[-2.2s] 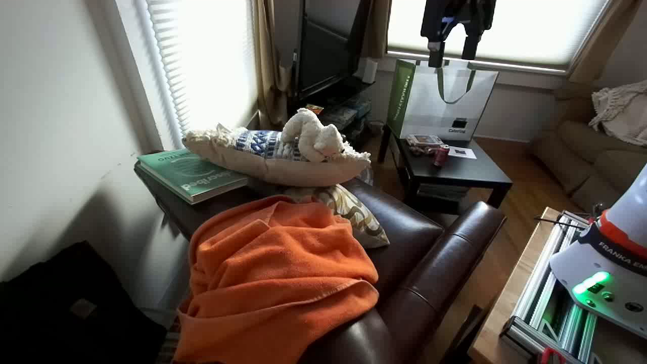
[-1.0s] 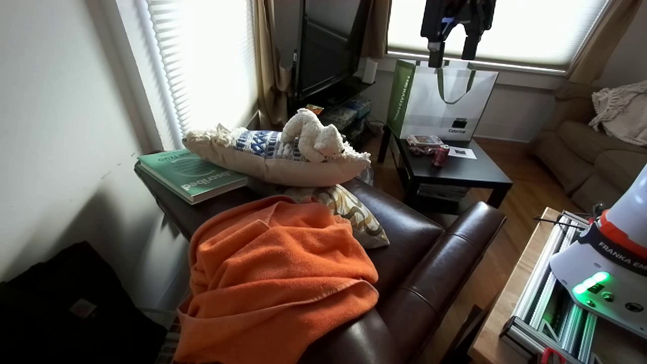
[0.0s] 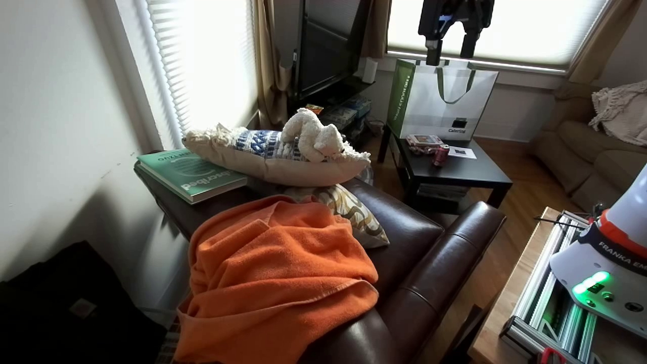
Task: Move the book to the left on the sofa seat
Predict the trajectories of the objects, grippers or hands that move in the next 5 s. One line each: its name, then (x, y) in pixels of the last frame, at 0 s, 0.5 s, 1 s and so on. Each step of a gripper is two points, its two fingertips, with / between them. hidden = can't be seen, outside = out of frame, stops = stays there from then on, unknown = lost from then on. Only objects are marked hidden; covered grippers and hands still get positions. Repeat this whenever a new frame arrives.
gripper: (464, 58)/(433, 66) (402, 26)/(380, 41) (351, 31)/(336, 47) (344, 32)/(330, 48) (288, 77)/(285, 95) (273, 84)/(275, 103) (276, 115)/(280, 130) (278, 145)/(284, 164) (274, 139)/(281, 163) (280, 149)/(287, 173) (273, 150)/(280, 178)

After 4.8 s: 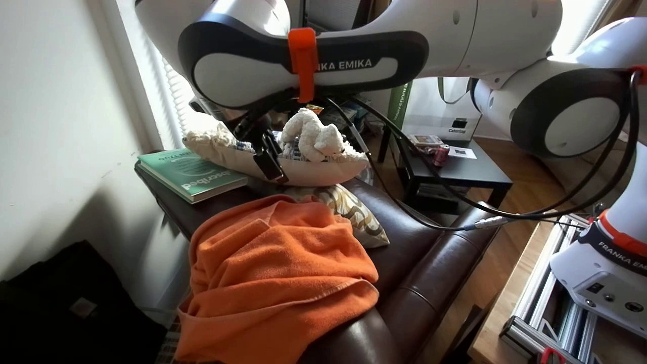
gripper: (279, 153)/(285, 179) (273, 148)/(279, 176) (268, 138)/(272, 168) (224, 135)/(229, 168) (219, 143)/(229, 175) (220, 143)/(229, 175) (206, 162)/(220, 195) (202, 157)/(216, 192) (199, 159)/(205, 197) (208, 161)/(212, 197) (194, 161)/(200, 198)

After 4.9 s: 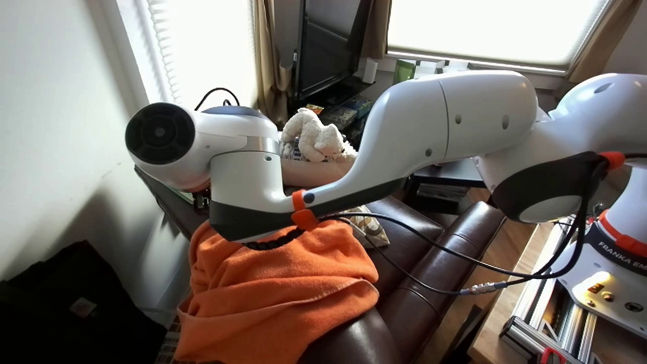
white plush toy: (312, 135) (312, 135) (312, 135) (312, 135) (312, 135) (314, 134) (315, 131) (319, 129) (325, 127) (332, 125) hidden
gripper: (201, 163)/(206, 199) (190, 168)/(195, 204) (183, 172)/(189, 208) (191, 172)/(196, 208) (199, 181)/(202, 201) (210, 173)/(212, 189) (199, 156)/(201, 168) (201, 130)/(203, 142) (205, 109)/(207, 122) (183, 53)/(186, 70) (240, 35)/(242, 53)

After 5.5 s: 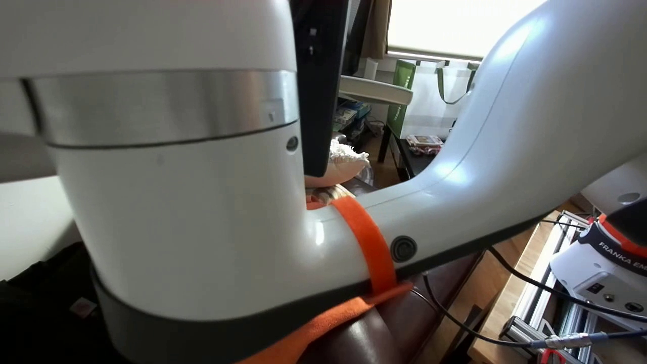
green book: (336, 86) (352, 76) (351, 72) (334, 74) hidden hidden hidden hidden hidden hidden (479, 202)
gripper: (333, 70)/(330, 88) (345, 69)/(341, 85) (353, 51)/(349, 68) (325, 67)/(319, 81) (355, 86)/(347, 98) (374, 92)/(366, 104) (374, 93)/(366, 105) (374, 93)/(366, 105) (361, 104)/(353, 114) (403, 143)/(395, 151) (472, 184)/(463, 190)

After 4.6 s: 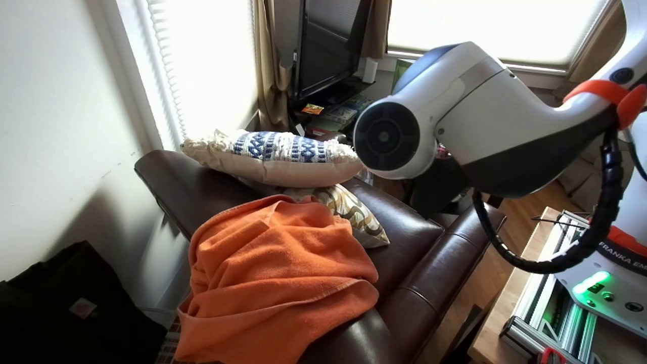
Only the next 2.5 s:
green book: hidden (478, 201) (463, 188) (422, 176) (396, 195) (389, 216)
gripper: (421, 152)/(413, 160) (473, 184)/(464, 190) (465, 164)/(456, 170) (427, 149)/(419, 154) (398, 174)/(391, 179) (392, 203)/(384, 210)

